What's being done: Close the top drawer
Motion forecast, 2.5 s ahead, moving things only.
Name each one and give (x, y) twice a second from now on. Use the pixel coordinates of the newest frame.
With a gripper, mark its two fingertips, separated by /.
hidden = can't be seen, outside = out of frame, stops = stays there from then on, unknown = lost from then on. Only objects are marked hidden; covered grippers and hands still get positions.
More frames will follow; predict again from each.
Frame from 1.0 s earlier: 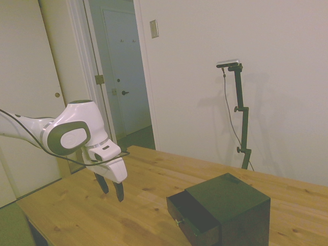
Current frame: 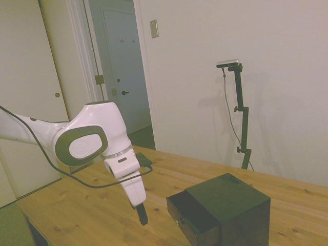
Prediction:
dark drawer with brass knob: (204, 211) (204, 211) (204, 211) (204, 211) (213, 206) (224, 200)
gripper: (144, 220)/(135, 206) (154, 219)/(145, 203) (153, 218)/(147, 207) (160, 213)/(157, 208) (179, 204)/(179, 204) (189, 199)/(189, 199)

